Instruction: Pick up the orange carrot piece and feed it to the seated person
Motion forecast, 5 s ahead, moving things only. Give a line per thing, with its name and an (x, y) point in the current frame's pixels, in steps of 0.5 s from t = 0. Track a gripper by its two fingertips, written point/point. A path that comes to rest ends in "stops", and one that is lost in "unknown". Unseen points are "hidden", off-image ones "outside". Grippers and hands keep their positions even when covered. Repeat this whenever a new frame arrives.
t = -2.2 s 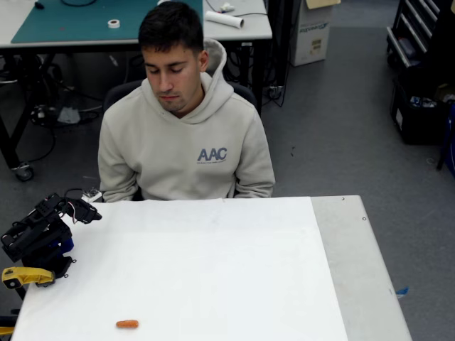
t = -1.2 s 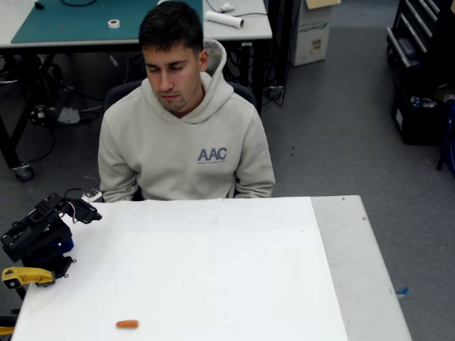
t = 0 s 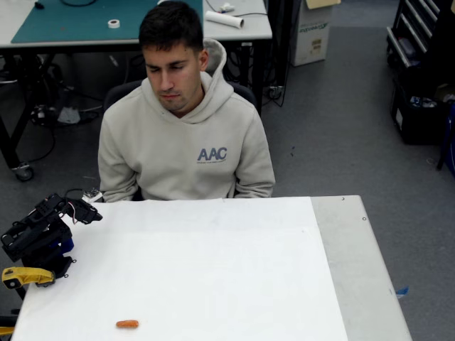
gripper: (103, 218)/(103, 218) (102, 218)/(102, 218) (102, 218)/(102, 218) (118, 213)/(118, 213) (145, 239)/(145, 239) (153, 267)/(153, 267) (138, 293)/(138, 293) (129, 309)/(129, 309) (130, 320)/(130, 320) (128, 317)/(128, 317) (128, 316)/(128, 316)

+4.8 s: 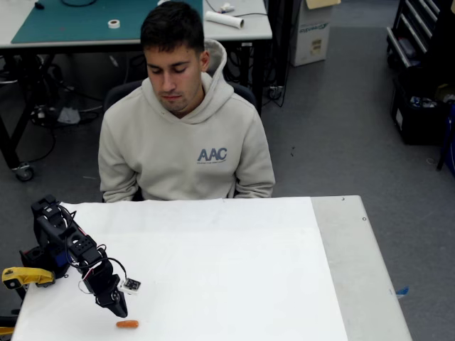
orange baby carrot: (127, 324) (127, 324) (127, 324) (127, 324) (127, 324) (127, 324) (127, 324) (128, 325) (130, 326) (142, 298) (169, 227)
gripper: (128, 316)/(128, 316) (132, 312)/(132, 312) (131, 311)/(131, 311) (130, 311)/(130, 311) (130, 311)/(130, 311) (133, 312)/(131, 319) (129, 319)/(126, 330) (123, 326)/(118, 337) (122, 326)/(120, 329) (137, 325)/(135, 327) (181, 258)/(180, 259)

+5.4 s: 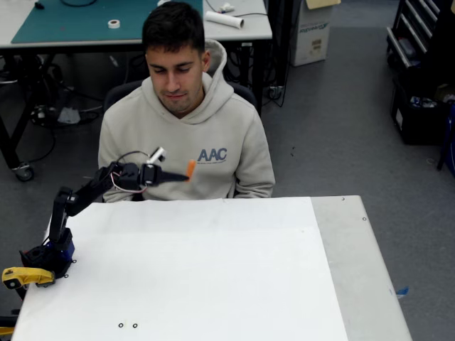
orange baby carrot: (191, 170) (182, 142) (174, 113) (172, 111) (170, 109) (168, 107) stops
gripper: (190, 179)/(190, 179) (178, 132)/(177, 132) (179, 118)/(178, 116) (181, 119)/(181, 117) (172, 109)/(172, 107) (172, 109)/(172, 107) (174, 110)/(172, 101) (185, 123)/(182, 112) (193, 135)/(193, 134) (204, 154)/(204, 154) (193, 161)/(193, 161)

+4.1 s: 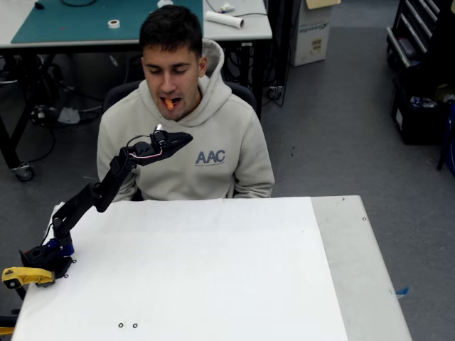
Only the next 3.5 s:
gripper: (193, 136)/(193, 135) (205, 159)/(205, 159) (190, 169)/(190, 169) (156, 188)/(156, 188) (117, 194)/(117, 194) (104, 182)/(104, 182) (107, 200)/(107, 200) (101, 216)/(101, 216)

